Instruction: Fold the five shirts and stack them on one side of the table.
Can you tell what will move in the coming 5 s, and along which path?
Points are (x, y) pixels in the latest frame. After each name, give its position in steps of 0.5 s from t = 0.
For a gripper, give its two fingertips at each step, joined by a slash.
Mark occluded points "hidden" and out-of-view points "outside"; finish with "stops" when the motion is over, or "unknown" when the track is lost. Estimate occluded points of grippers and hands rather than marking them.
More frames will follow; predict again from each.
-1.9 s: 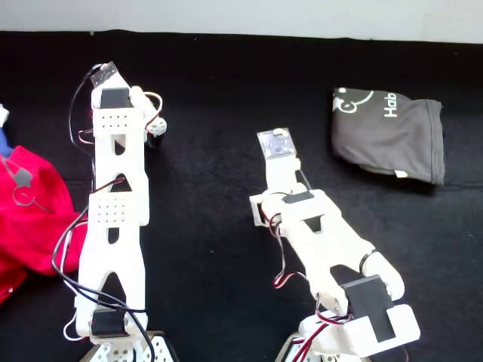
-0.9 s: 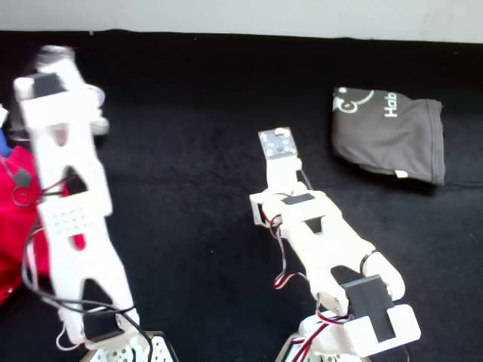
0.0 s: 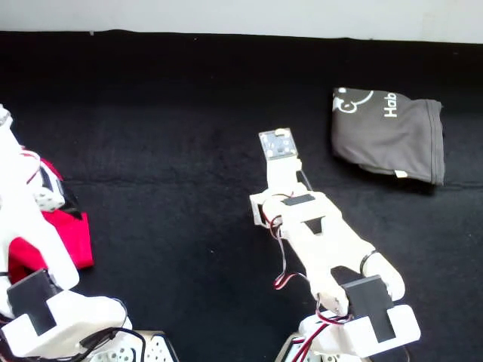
red shirt: (32, 220) (33, 222) (34, 221) (45, 212) (156, 165) (226, 151) (206, 178) (186, 198) (180, 200) stops
left gripper: (50, 228)/(82, 219) (65, 240)/(89, 228) (75, 224)/(86, 218) (104, 179)/(110, 176) (186, 94)/(192, 96) (177, 90)/(184, 91) (108, 163)/(115, 163) (78, 217)/(99, 214) (134, 159)/(159, 159) (138, 159)/(165, 159) (143, 159)/(172, 158)
right gripper: (272, 216)/(278, 215) (272, 216)/(278, 215) (272, 216)/(278, 215) (280, 216)/(287, 215) (297, 215)/(304, 215) (304, 215)/(311, 215) stops

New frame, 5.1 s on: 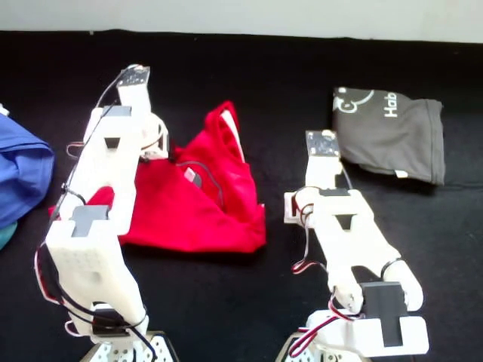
red shirt: (180, 200) (177, 198) (176, 198) (155, 200) (135, 201) (118, 203) (115, 207) (114, 207) (113, 208) (113, 209) (122, 200)
left gripper: (143, 159)/(173, 158) (134, 161)/(160, 159) (132, 164)/(139, 164) outside outside outside outside outside outside outside outside
right gripper: (304, 215)/(311, 215) (304, 215)/(311, 215) (304, 215)/(311, 215) (266, 224)/(273, 221) (228, 233)/(235, 226) (193, 246)/(202, 233) (171, 267)/(185, 242) (160, 270)/(175, 244) (160, 266)/(175, 244) (157, 261)/(166, 249) (181, 234)/(187, 228)

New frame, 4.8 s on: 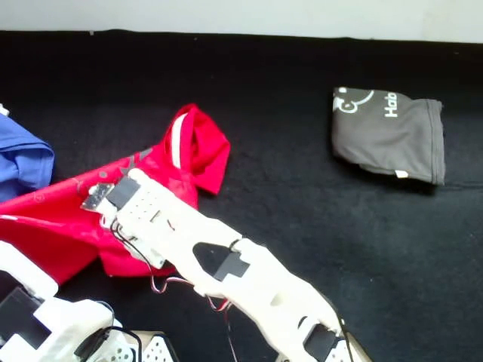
red shirt: (113, 209) (135, 186) (156, 163) (177, 140) (242, 147) (261, 189) (252, 215) (228, 165) (222, 151) (246, 193) (258, 237)
left gripper: outside outside outside (53, 109)/(60, 108) (33, 103)/(43, 102) (21, 138)/(30, 137) (12, 153)/(18, 151) (32, 108)/(43, 106) (24, 107)/(34, 105) (8, 143)/(17, 141) (10, 192)/(21, 190)
right gripper: (155, 259)/(161, 253) (220, 197)/(227, 192) (284, 134)/(294, 131) (349, 72)/(360, 70) (412, 79)/(425, 74) (451, 118)/(465, 113) (440, 123)/(453, 120) (375, 52)/(389, 49) (382, 53)/(395, 49) (424, 120)/(441, 113) (446, 177)/(466, 168)

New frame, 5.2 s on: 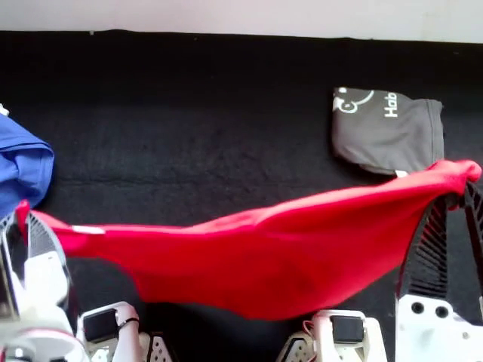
red shirt: (260, 253) (255, 228) (222, 193) (210, 173) (208, 156) (214, 175) (217, 186) (221, 191) (225, 196) stops
left gripper: (16, 213)/(29, 212) (25, 188)/(36, 186) (61, 126)/(70, 125) (70, 99)/(77, 98) (76, 83)/(84, 82) (95, 118)/(103, 117) (101, 143)/(108, 140) (105, 173)/(112, 171) (109, 203)/(116, 201) (109, 210)/(117, 208) (108, 214)/(119, 213)
right gripper: (448, 193)/(468, 184) (411, 140)/(427, 131) (324, 80)/(335, 77) (301, 62)/(310, 60) (303, 45)/(312, 44) (296, 90)/(304, 89) (301, 129)/(309, 127) (308, 169)/(317, 167) (315, 209)/(324, 207) (316, 219)/(325, 217) (317, 226)/(328, 224)

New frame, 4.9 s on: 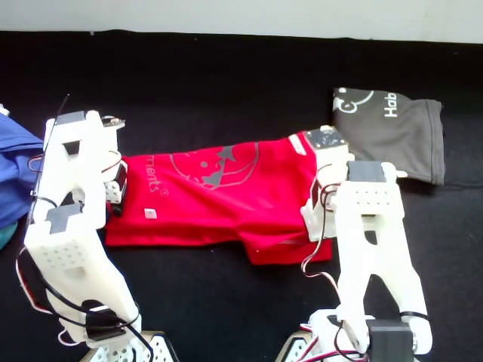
red shirt: (225, 198) (222, 199) (220, 200) (214, 197) (207, 193) (199, 189) (194, 187) (190, 186) stops
left gripper: (109, 215)/(118, 213) (103, 212)/(121, 212) (97, 210)/(124, 210) (95, 200)/(121, 199) (96, 185)/(115, 183) (96, 170)/(109, 167) (101, 162)/(110, 159) (108, 159)/(117, 156) (115, 157)/(124, 154) (111, 146)/(120, 143) (105, 138)/(114, 135)
right gripper: (317, 226)/(326, 225) (319, 223)/(335, 221) (320, 220)/(344, 217) (312, 205)/(335, 202) (297, 182)/(314, 179) (281, 159)/(293, 157) (274, 147)/(283, 145) (271, 143)/(280, 140) (268, 138)/(277, 136) (266, 151)/(275, 148) (266, 160)/(275, 158)

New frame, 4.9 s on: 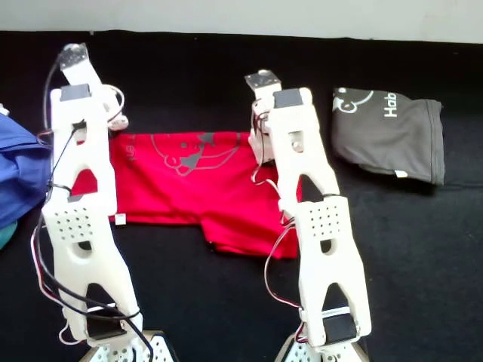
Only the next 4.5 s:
red shirt: (188, 186) (190, 186) (206, 182) stops
left gripper: (108, 138)/(116, 135) (95, 137)/(103, 134) (66, 127)/(75, 123) (89, 153)/(98, 150) (95, 171)/(103, 168) (89, 183)/(97, 180) (83, 196)/(91, 193) (90, 192)/(98, 189) (106, 176)/(113, 173) (118, 164)/(126, 161)
right gripper: (265, 161)/(274, 158) (269, 158)/(278, 156) (288, 146)/(297, 144) (276, 134)/(286, 132) (268, 143)/(277, 141) (262, 166)/(271, 163) (257, 189)/(266, 186) (261, 205)/(270, 202) (273, 216)/(282, 213) (282, 225)/(291, 222)

